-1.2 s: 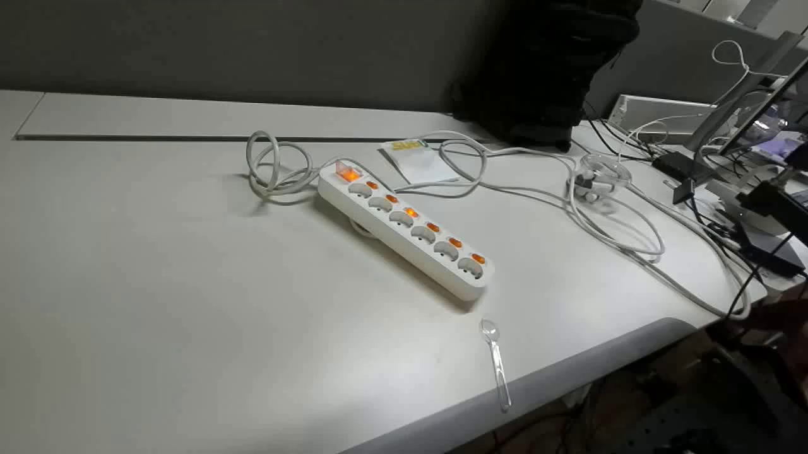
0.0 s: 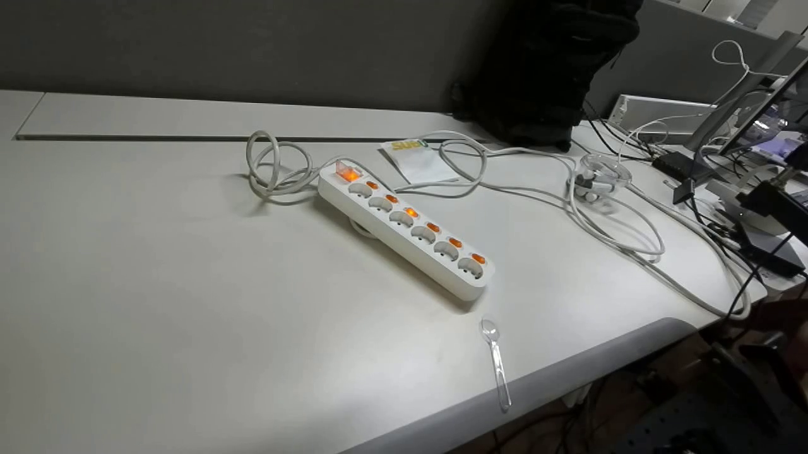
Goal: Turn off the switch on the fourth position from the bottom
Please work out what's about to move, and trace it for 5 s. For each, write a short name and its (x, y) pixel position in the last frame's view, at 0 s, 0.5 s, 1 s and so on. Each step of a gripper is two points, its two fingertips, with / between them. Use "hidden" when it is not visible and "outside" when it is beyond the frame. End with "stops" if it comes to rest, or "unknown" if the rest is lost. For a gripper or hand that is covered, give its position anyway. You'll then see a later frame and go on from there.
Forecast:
black robot gripper: outside outside outside (342, 23)/(352, 28) (373, 87)/(380, 89) (392, 107)/(399, 108) (408, 137)/(414, 138) (426, 171)/(431, 172) (430, 181)/(435, 183) (423, 194)/(428, 196) (411, 212)/(416, 213)

